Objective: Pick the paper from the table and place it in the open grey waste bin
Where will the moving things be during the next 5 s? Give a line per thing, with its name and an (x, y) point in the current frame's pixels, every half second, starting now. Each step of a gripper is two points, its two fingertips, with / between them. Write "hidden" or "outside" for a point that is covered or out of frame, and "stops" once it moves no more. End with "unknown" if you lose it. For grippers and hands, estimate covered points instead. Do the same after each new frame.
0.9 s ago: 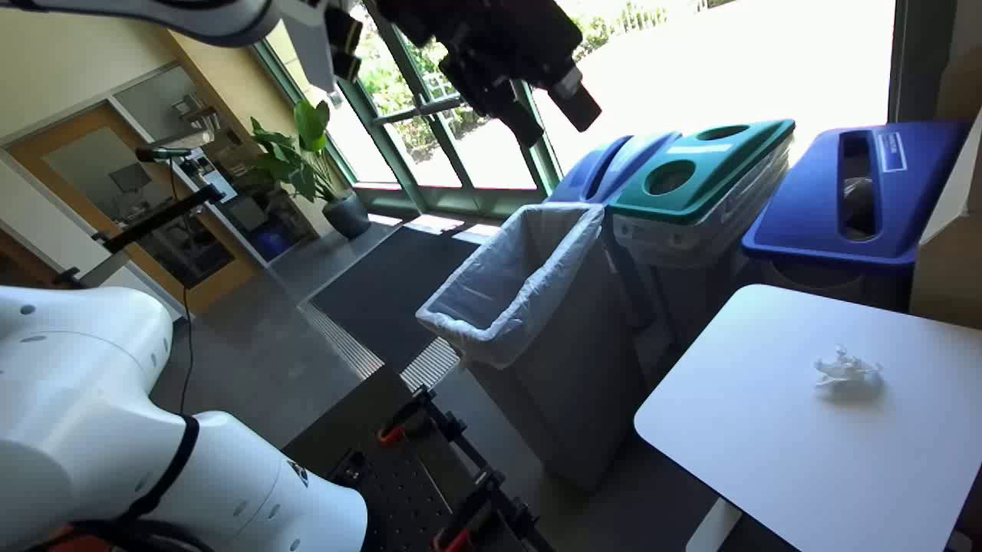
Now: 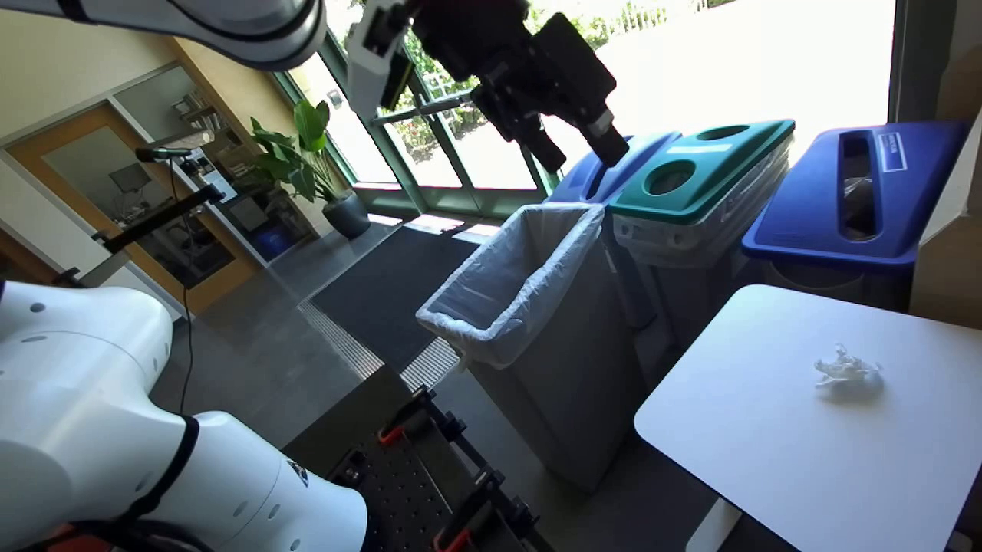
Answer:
gripper: (619, 155)/(562, 165) (700, 241)/(634, 230) (768, 303)/(700, 279) (811, 343)/(746, 314) (842, 374)/(778, 341) (845, 374)/(783, 339) (863, 379)/(807, 340) (882, 387)/(828, 345) (886, 389)/(855, 364) (875, 376)/(873, 375) (865, 311)/(863, 309)

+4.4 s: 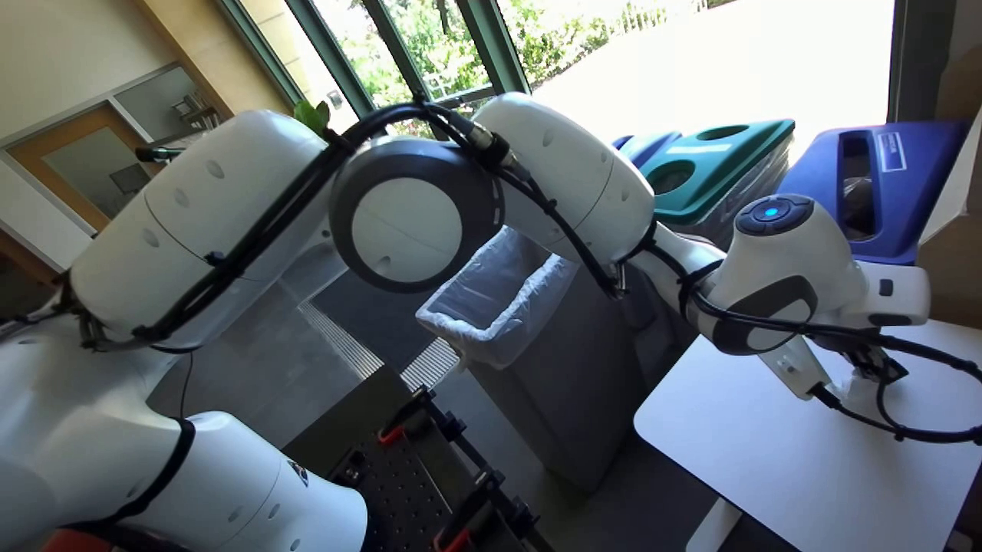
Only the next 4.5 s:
crumpled white paper: (849, 374) hidden hidden hidden (609, 224) (576, 228) (542, 232) hidden hidden hidden
gripper: (876, 378)/(871, 374) (874, 338)/(872, 336) (783, 212)/(781, 212) (680, 198)/(678, 198) (616, 214)/(614, 214) (574, 220)/(573, 221) (536, 230)/(535, 230) (531, 230)/(515, 236) (538, 223)/(506, 235) (528, 196)/(496, 211)

